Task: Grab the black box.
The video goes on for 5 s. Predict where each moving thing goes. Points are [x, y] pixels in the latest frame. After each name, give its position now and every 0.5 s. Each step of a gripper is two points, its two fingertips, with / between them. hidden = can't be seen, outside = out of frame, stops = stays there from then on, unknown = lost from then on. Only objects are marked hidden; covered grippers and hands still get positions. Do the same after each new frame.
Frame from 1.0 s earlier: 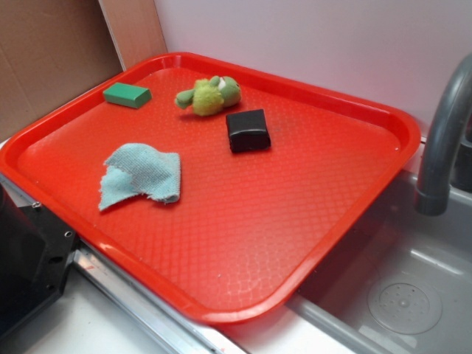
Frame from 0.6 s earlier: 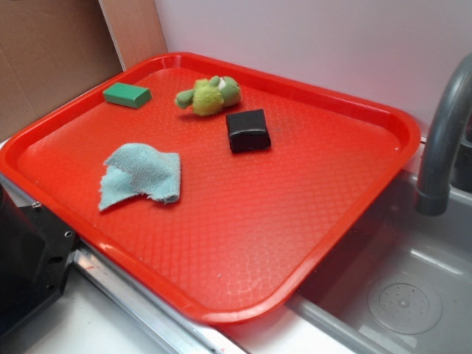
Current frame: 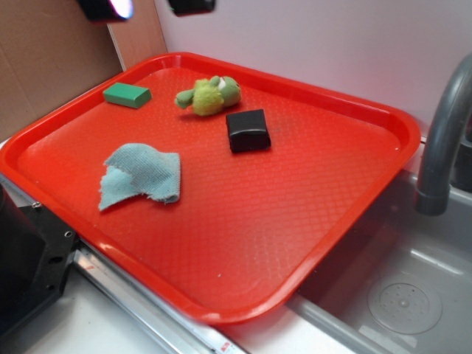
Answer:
black box: [248, 131] [248, 131] [248, 131] [249, 130] [252, 124] [261, 112] [264, 112] [256, 117] [251, 121] [252, 120] [228, 91]
robot's right gripper: [132, 19]/[197, 9] [150, 28]/[215, 15] [198, 86]/[259, 85] [213, 113]/[270, 117] [215, 121]/[269, 126] [230, 125]/[282, 131] [235, 121]/[265, 131] [214, 98]/[260, 115] [212, 90]/[255, 105] [238, 110]/[279, 124] [250, 112]/[280, 122]

